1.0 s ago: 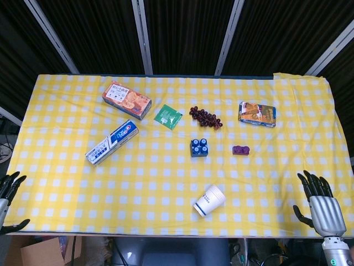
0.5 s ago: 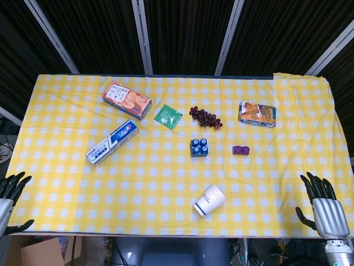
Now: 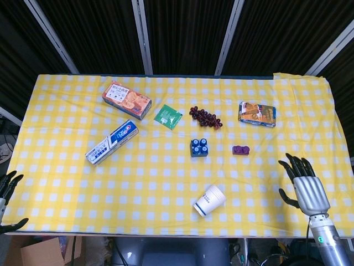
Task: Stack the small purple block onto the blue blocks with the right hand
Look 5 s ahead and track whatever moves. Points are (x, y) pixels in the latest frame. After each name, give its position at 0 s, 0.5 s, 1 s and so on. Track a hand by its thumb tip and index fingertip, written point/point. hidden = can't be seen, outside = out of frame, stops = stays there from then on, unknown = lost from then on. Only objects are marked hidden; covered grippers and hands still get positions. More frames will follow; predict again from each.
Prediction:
small purple block: (241, 150) (241, 150) (241, 150) (241, 150) (241, 150) (241, 151) (240, 151) (238, 151) (231, 149) (219, 146) (210, 147)
right robot hand: (280, 190)/(279, 161) (252, 164)/(248, 141) (244, 155)/(240, 137) (243, 155)/(240, 140) (242, 155)/(239, 143) (241, 155)/(239, 145) (241, 155)/(239, 146) (240, 155)/(238, 146) (233, 152)/(232, 144) (222, 150)/(220, 141) (213, 151)/(210, 142)

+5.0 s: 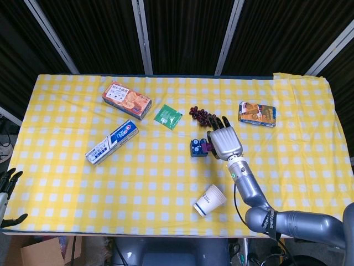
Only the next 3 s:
small purple block: (210, 147) (206, 147) (203, 149) (200, 151) stops
right robot hand: (213, 151)/(210, 142) (210, 151)/(206, 142) (206, 152)/(202, 144) (203, 154)/(198, 145) (202, 155)/(197, 145) (202, 155)/(196, 143) (204, 154)/(196, 135)

